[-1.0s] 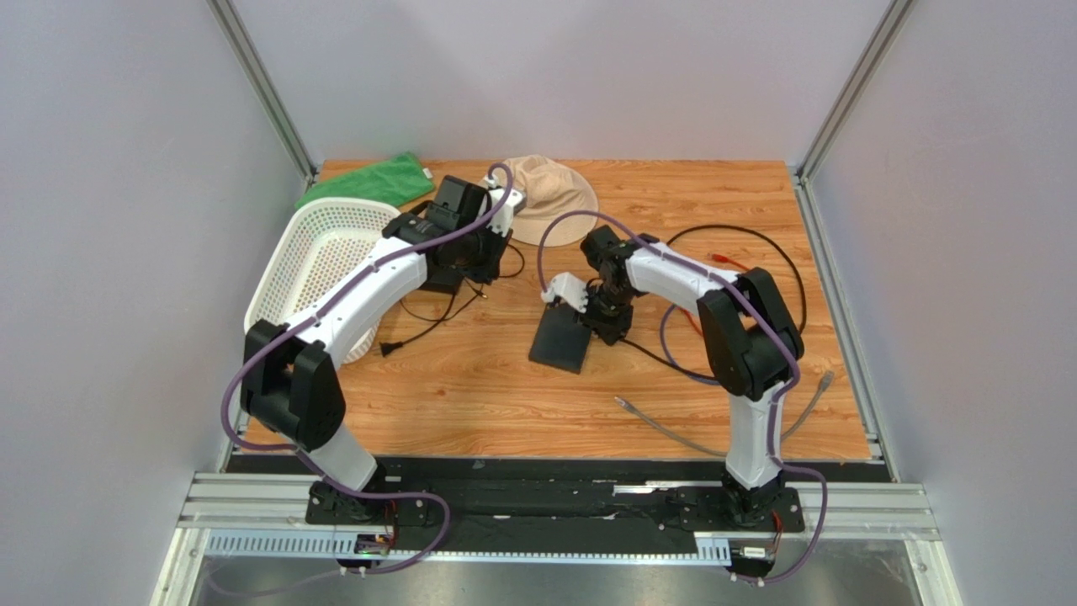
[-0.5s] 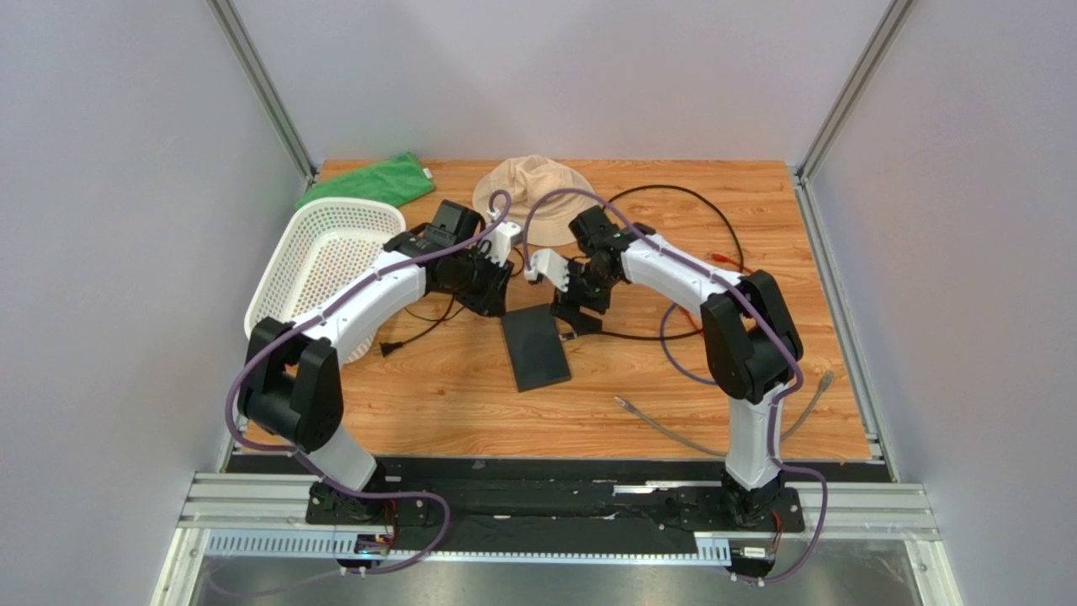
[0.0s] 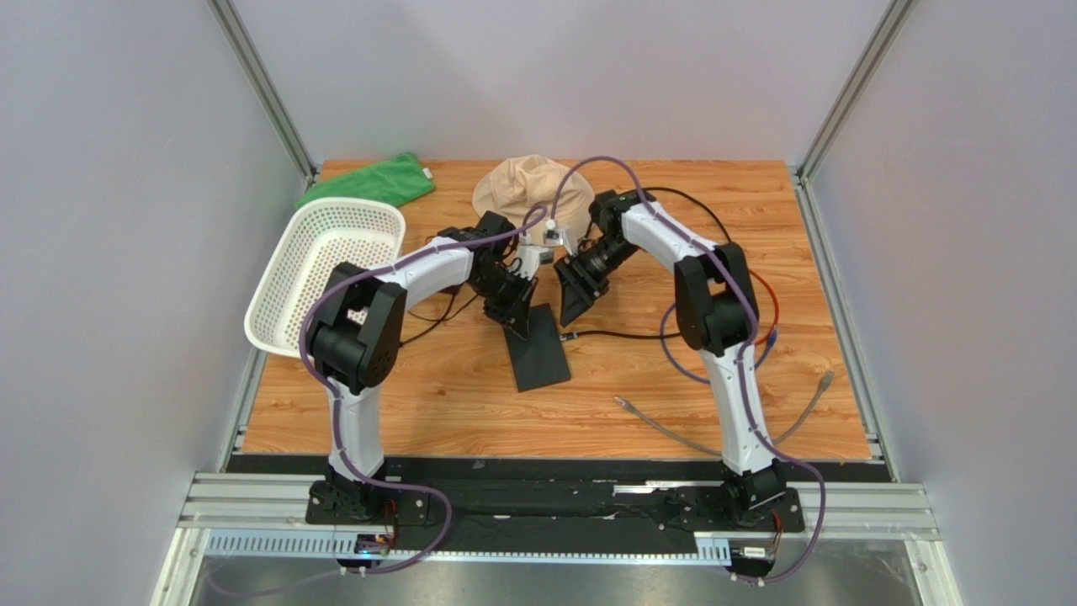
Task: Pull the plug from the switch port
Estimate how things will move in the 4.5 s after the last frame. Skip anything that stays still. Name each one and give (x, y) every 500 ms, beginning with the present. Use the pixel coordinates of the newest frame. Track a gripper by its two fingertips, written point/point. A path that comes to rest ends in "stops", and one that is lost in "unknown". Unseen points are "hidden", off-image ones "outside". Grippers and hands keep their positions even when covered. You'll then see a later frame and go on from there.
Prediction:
black network switch: (537, 347) (536, 348) (533, 349) (532, 351) (533, 352) (545, 356) (563, 357) (576, 357) stops
black ethernet cable with plug: (658, 263) (658, 264) (658, 267) (659, 271) (660, 276) (672, 289) (704, 316) (732, 339) stops
robot's left gripper: (526, 337)/(526, 337) (527, 331)/(527, 331) (527, 332)/(527, 332) (527, 332)/(527, 332) (530, 332)/(530, 332) (529, 327)/(529, 327) (516, 337)/(516, 337) (539, 324)/(539, 324) (517, 302)/(536, 320) (465, 223)/(501, 243)
robot's right gripper: (563, 324)/(572, 315) (566, 338)/(572, 337) (564, 339)/(571, 340) (565, 344)/(569, 345) (570, 352)/(575, 350) (580, 355)/(586, 354) (632, 379)/(636, 378) (654, 358)/(654, 358) (681, 270)/(694, 267) (652, 205)/(691, 196)

